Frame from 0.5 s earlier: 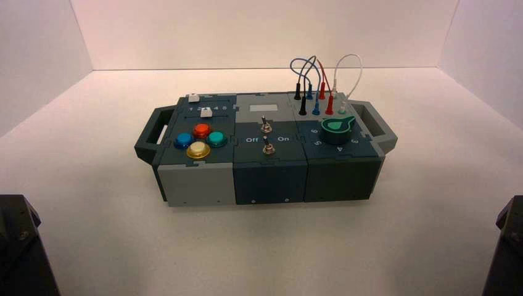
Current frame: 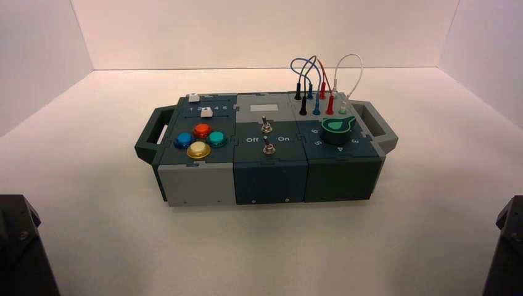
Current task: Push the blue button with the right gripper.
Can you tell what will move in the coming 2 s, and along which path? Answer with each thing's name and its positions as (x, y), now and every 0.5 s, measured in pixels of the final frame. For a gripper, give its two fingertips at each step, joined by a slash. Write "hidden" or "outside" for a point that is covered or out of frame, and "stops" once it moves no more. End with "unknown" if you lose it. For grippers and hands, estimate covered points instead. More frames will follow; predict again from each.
robot's left gripper: outside outside (27, 14)/(27, 14) (20, 21)/(20, 21) (20, 21)/(20, 21)
robot's right gripper: outside (396, 11)/(396, 11) (263, 57)/(263, 57) (187, 98)/(187, 98) (178, 126)/(179, 126)

